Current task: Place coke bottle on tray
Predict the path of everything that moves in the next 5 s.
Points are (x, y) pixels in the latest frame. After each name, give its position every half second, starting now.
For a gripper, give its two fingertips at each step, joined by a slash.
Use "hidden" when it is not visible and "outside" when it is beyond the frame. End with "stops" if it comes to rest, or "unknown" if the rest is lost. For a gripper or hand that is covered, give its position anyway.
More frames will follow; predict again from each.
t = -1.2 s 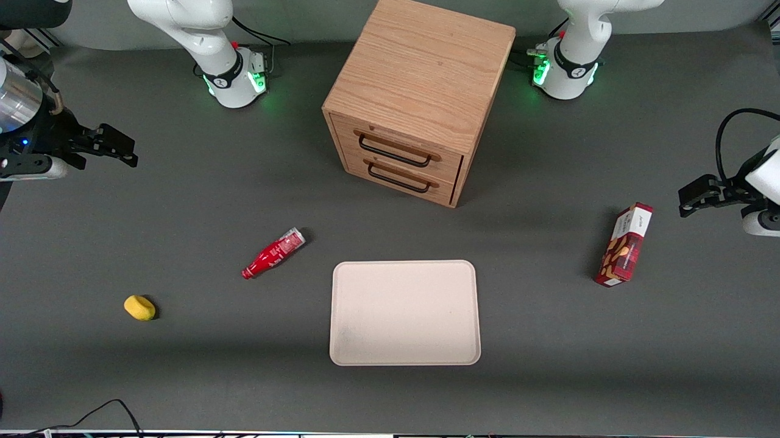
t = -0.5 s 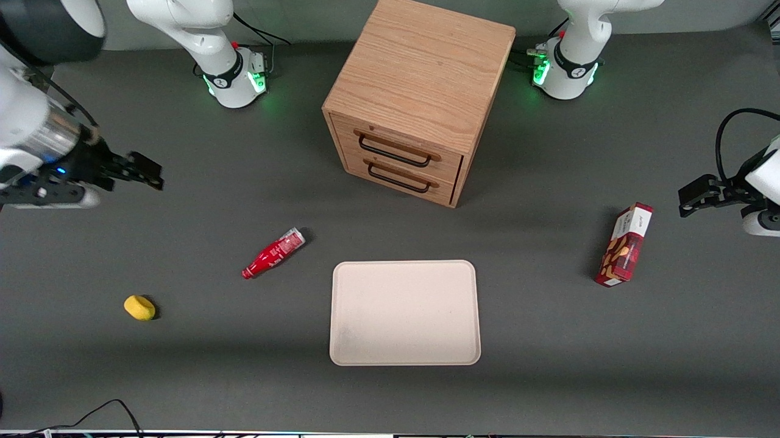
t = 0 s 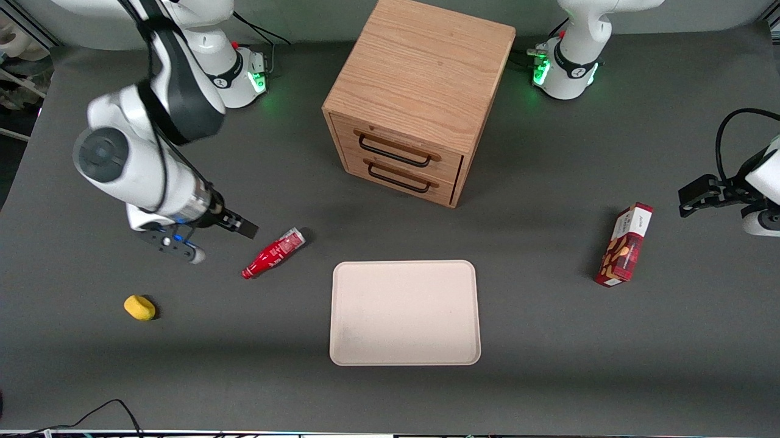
red coke bottle: (274, 253) (274, 253) (274, 253) (276, 263) (277, 273) (283, 283) (311, 291) (339, 299) (350, 302) stops
gripper: (219, 217)/(253, 233) (257, 229)/(278, 254) (264, 240)/(281, 265) (270, 243)/(283, 263) (269, 257)/(279, 272) (281, 274)/(299, 284) (315, 290)/(336, 289) (337, 297)/(356, 296) (338, 300)/(359, 299) (332, 301)/(364, 300) (331, 305)/(364, 303)

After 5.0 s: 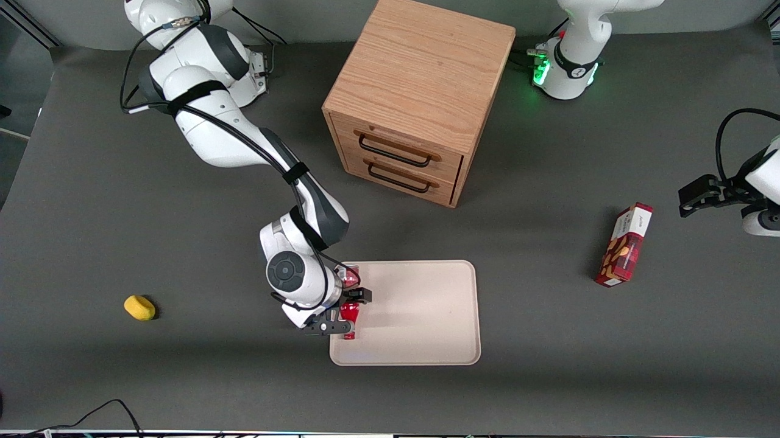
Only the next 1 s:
gripper: (332, 303)/(364, 302) (277, 303)/(315, 304) (191, 238)/(231, 238)

